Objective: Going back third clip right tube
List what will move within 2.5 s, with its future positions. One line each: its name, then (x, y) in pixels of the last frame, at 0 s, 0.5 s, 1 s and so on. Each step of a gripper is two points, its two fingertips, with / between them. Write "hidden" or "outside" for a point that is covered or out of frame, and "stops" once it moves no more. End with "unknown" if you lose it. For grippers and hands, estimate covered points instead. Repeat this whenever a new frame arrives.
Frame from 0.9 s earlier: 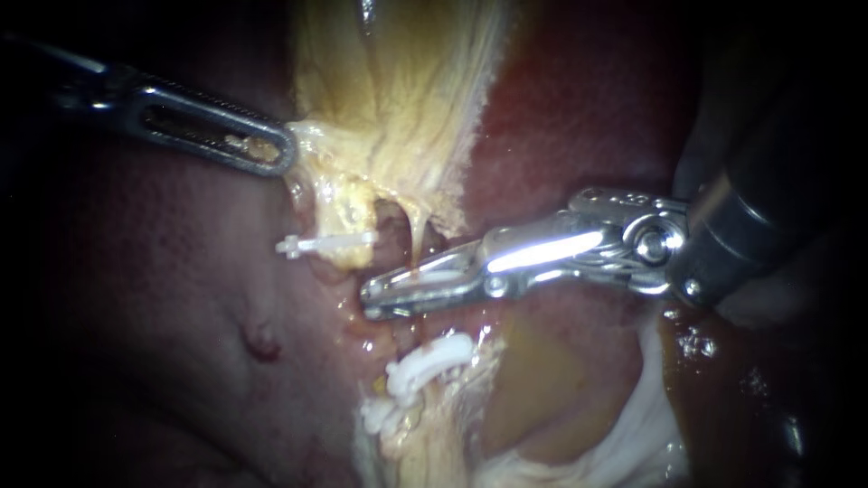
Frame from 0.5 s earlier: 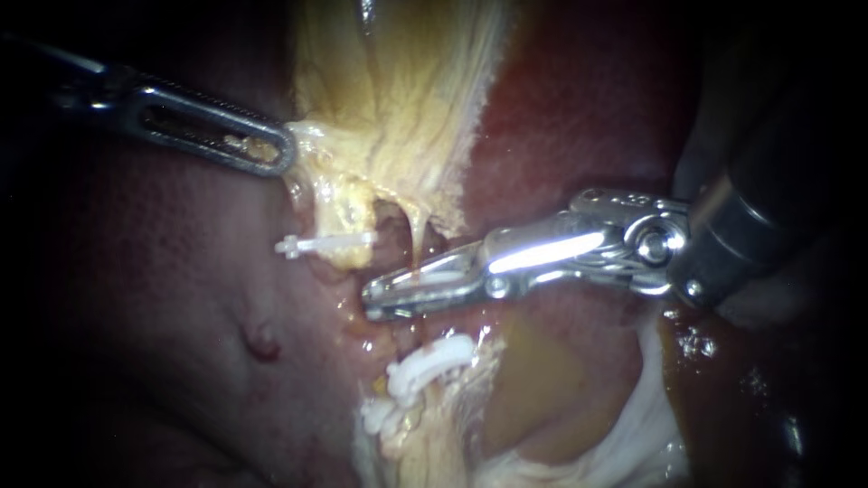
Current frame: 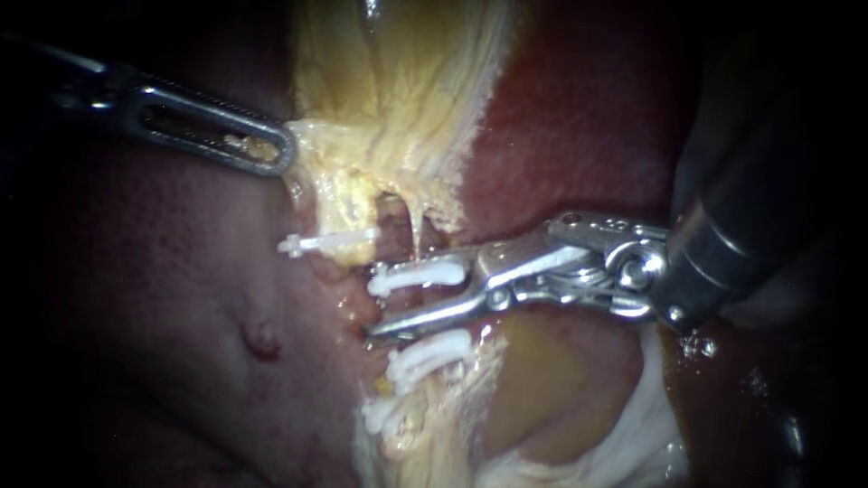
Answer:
white surgical clip: (418, 278) (422, 260) (422, 260) (422, 260) (455, 265) (469, 267)
yellowish gallbladder: (393, 103) (393, 103) (393, 103) (393, 103) (412, 115) (422, 122)
white surgical clip: (327, 244) (327, 244) (327, 244) (327, 244) (371, 269) (394, 283)
left gripper: (294, 155)/(292, 146) (293, 155)/(290, 146) (291, 155)/(288, 146) (293, 155)/(291, 146) (343, 186)/(341, 177) (376, 204)/(375, 194)
right gripper: (373, 270)/(369, 335) (389, 224)/(380, 290) (454, 230)/(450, 309) (517, 221)/(517, 310) (539, 220)/(541, 311) (542, 223)/(546, 314)

